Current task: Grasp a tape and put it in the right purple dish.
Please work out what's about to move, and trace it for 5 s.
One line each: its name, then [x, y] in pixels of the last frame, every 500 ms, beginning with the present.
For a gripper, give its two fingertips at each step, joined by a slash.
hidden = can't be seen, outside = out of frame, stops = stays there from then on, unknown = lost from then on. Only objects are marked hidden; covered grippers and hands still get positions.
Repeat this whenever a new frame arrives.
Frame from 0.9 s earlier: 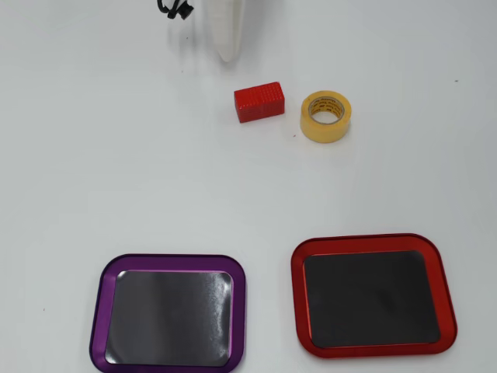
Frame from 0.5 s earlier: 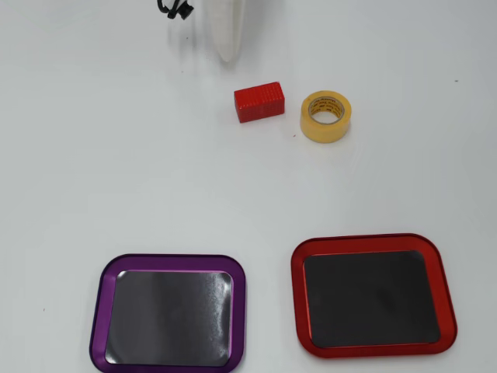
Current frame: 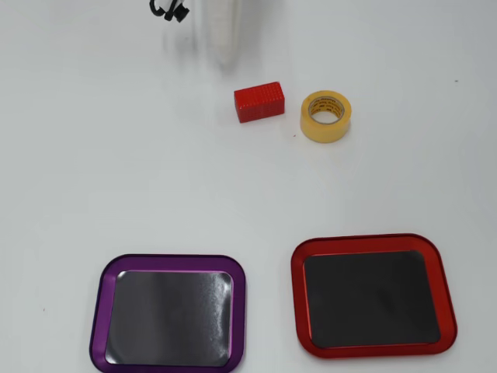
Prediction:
yellow tape roll: [325, 117] [325, 117] [325, 117] [325, 117] [325, 117] [326, 116] [327, 103] [329, 72] [254, 135] [179, 198] [162, 283]
white robot gripper: [224, 64]/[229, 60] outside outside outside [336, 98]/[315, 69] [335, 104]/[315, 77] [332, 97]/[317, 75] [326, 69]/[322, 58] [253, 130]/[251, 120] [179, 191]/[180, 181] [169, 244]/[173, 214]

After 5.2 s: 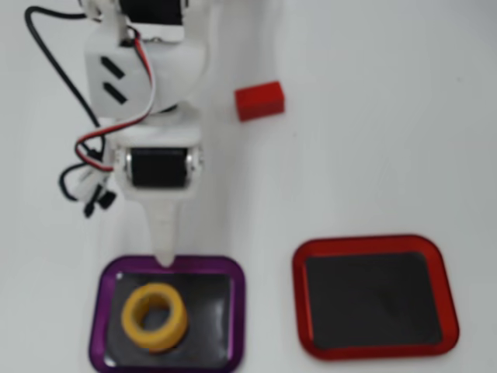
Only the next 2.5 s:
white robot gripper: [165, 265]/[170, 228] [153, 131]/[166, 109] outside outside [222, 73]/[228, 66] [228, 61]/[235, 57]

